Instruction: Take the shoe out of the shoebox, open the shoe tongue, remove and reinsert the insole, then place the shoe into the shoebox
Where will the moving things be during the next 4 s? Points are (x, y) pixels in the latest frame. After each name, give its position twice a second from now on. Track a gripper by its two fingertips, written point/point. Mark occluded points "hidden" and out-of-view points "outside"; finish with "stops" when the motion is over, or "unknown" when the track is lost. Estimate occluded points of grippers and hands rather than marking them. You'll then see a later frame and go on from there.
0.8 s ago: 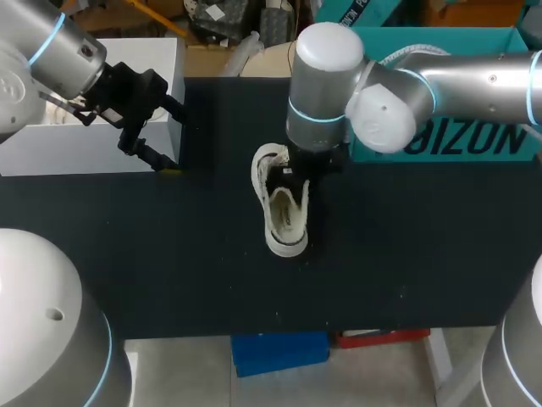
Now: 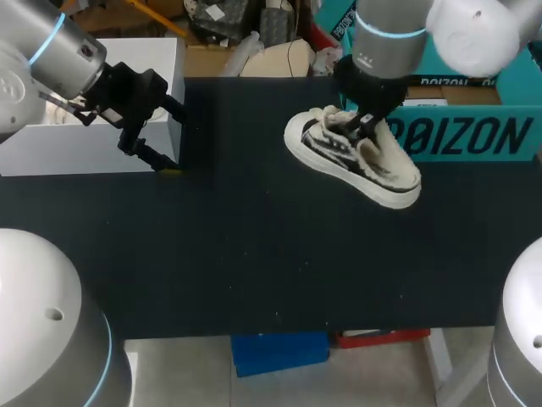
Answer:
black and white canvas sneaker: (352, 158) (379, 129) (406, 109) (440, 72) (456, 55) (446, 72) (436, 100) (433, 115) (433, 117)
robot's right gripper: (366, 149)/(367, 148) (384, 120)/(385, 119) (405, 100)/(406, 99) (437, 61)/(437, 60) (454, 47)/(454, 46) (445, 67)/(445, 66) (432, 100)/(432, 99) (430, 114)/(430, 111) (437, 98)/(439, 77)

